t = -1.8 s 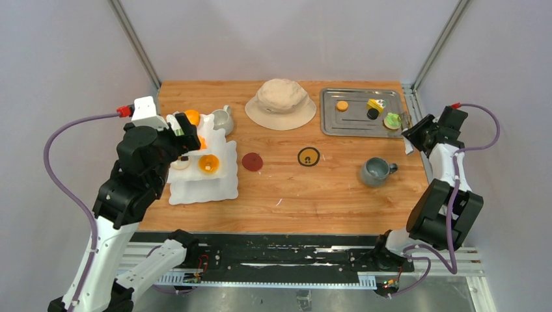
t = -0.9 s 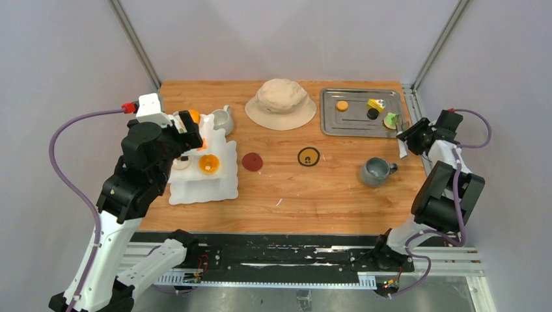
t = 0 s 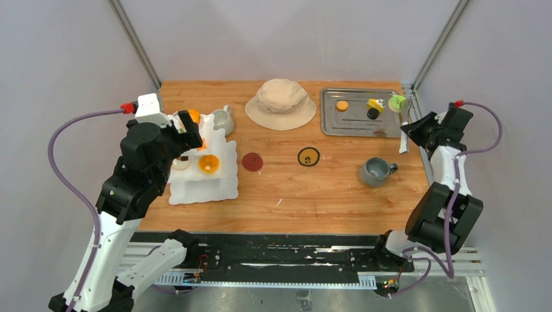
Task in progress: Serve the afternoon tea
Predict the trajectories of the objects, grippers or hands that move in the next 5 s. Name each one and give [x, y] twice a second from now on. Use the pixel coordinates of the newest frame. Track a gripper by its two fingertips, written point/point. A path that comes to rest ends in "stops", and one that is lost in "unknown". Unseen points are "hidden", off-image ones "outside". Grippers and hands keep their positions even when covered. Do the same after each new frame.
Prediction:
green donut: [397, 103] [304, 134] [244, 152] [230, 153] hidden hidden hidden hidden hidden hidden hidden
metal tongs: [404, 125] [330, 148] [278, 160] [258, 160] [245, 162] [234, 164] [230, 166] [234, 165] [247, 163] [300, 139] [350, 131]
robot's right gripper: [403, 128]/[405, 130] [325, 137]/[327, 137] [279, 171]/[280, 171] [258, 161]/[260, 161] [242, 162]/[243, 162] [233, 165]/[234, 164] [226, 167]/[230, 166] [232, 170]/[237, 168] [244, 165]/[249, 164] [298, 142]/[302, 143] [351, 133]/[359, 133]

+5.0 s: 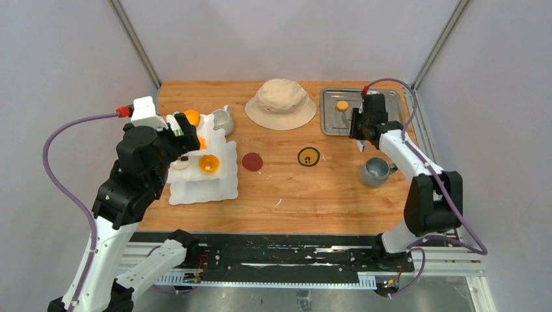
round orange biscuit: [342, 105] [342, 105] [342, 104] [344, 104] [313, 121] [258, 157] [216, 182] [205, 189] stops
metal tongs: [354, 131] [350, 122] [349, 118] [351, 117] [326, 138] [282, 168] [245, 186] [233, 190] [236, 191] [262, 187] [333, 149]
robot's right gripper: [352, 133]/[359, 133] [350, 123]/[359, 123] [347, 120]/[356, 120] [349, 118]/[357, 118] [343, 133]/[351, 133] [278, 178]/[283, 172] [244, 185]/[248, 179] [235, 196]/[239, 190] [236, 196]/[241, 187] [264, 190]/[266, 186] [336, 147]/[341, 146]

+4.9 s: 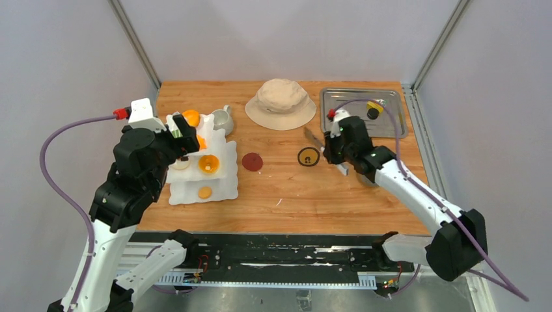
black sandwich cookie: [373, 113] [373, 113] [373, 113] hidden hidden [367, 110] [297, 123] [255, 138] [231, 152] [228, 157] [226, 160]
metal tongs: [327, 151] [371, 140] [371, 128] [372, 126] [373, 124] [373, 126] [314, 140] [277, 151] [252, 160] [246, 163] [272, 153]
robot's right gripper: [325, 153]/[329, 152] [368, 140]/[378, 142] [368, 130]/[378, 133] [369, 128]/[379, 130] [372, 125]/[379, 127] [372, 127]/[379, 129] [320, 134]/[326, 133] [268, 168]/[273, 165] [251, 163]/[255, 160] [244, 169]/[252, 162] [262, 161]/[266, 157]

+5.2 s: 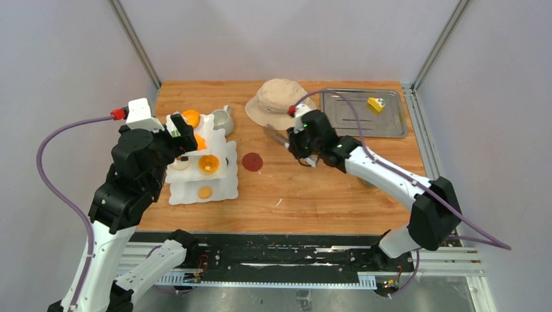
yellow cake slice: [376, 104] hidden [376, 104] [373, 103] [371, 103] [370, 103] [355, 107] [316, 119] [277, 131] [235, 176] [219, 184]
metal tongs: [290, 146] [366, 131] [380, 123] [379, 120] [378, 121] [377, 124] [367, 130] [339, 140] [311, 150] [276, 178] [258, 181]
robot's left gripper: [160, 132]/[191, 126] [162, 133]/[194, 126] [167, 129]/[198, 123] [169, 128]/[201, 122] [169, 127]/[200, 121] [166, 127]/[197, 121] [163, 128]/[194, 122] [163, 129]/[194, 122] [162, 129]/[193, 123] [159, 132]/[191, 125] [157, 134]/[189, 127]
robot's right gripper: [290, 148]/[295, 145] [374, 134]/[381, 135] [376, 126]/[386, 128] [375, 122]/[383, 123] [376, 123]/[383, 125] [379, 125]/[385, 127] [375, 126]/[382, 128] [366, 126]/[373, 128] [313, 152]/[319, 149] [278, 183]/[282, 178] [257, 185]/[261, 179]

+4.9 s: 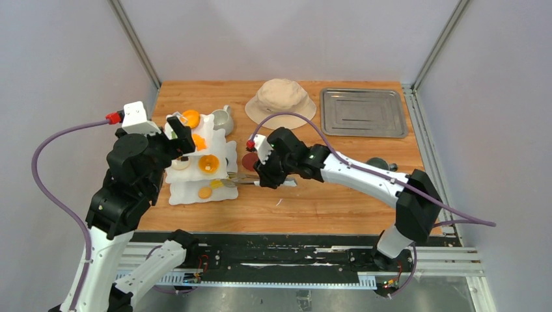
round orange biscuit: [204, 192] [204, 192] [204, 192] [204, 192] [204, 192] [206, 191] [208, 190] [217, 186] [252, 174] stops
yellow cake slice: [220, 183] [217, 187] [219, 184] [218, 185] [218, 185] [220, 184] [223, 183] [230, 178] [255, 162] stops
metal tongs: [259, 180] [254, 184] [255, 179] [277, 179] [318, 179] [338, 181] [336, 184] stops
white tiered dessert stand: [201, 160] [201, 160] [201, 160] [201, 160] [201, 160] [203, 160] [206, 159] [212, 157] [231, 155] stops
dark red coaster: [252, 161] [252, 161] [252, 161] [252, 161] [252, 161] [252, 161] [252, 161] [254, 161] [267, 159] stops
robot's left gripper: [157, 133]/[189, 126] [157, 134]/[189, 127] [159, 133]/[191, 126] [159, 133]/[191, 126] [164, 133]/[195, 126] [167, 132]/[198, 126] [178, 129]/[208, 125] [218, 97]/[248, 102] [195, 92]/[229, 97] [197, 99]/[230, 105] [203, 97]/[230, 107]
robot's right gripper: [261, 184]/[264, 178] [256, 188]/[260, 180] [257, 183]/[262, 175] [279, 176]/[284, 170] [331, 172]/[338, 171] [331, 182]/[343, 182] [326, 170]/[342, 170] [329, 154]/[345, 154] [322, 156]/[337, 156] stops

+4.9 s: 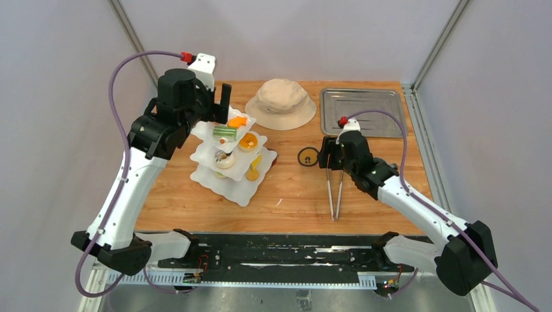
green donut: [221, 172] [221, 172] [219, 178] [214, 185] [200, 188] stops
white tiered dessert stand: [231, 155] [231, 155] [227, 158] [218, 162] [204, 166] stops
robot's left gripper: [197, 97]/[227, 105] [217, 101]/[230, 107] [219, 109]/[220, 109] [201, 117]/[202, 117] [181, 116]/[182, 117] [158, 104]/[190, 109] [160, 111]/[195, 116] [149, 126]/[184, 130] [161, 128]/[194, 133] stops
robot's right gripper: [319, 155]/[334, 154] [320, 155]/[334, 154] [320, 156]/[334, 155] [318, 158]/[332, 157] [317, 160]/[330, 158] [313, 158]/[328, 157] [263, 121]/[281, 120] [240, 108]/[256, 113] [227, 101]/[240, 109] [218, 101]/[229, 108] [218, 101]/[229, 109]

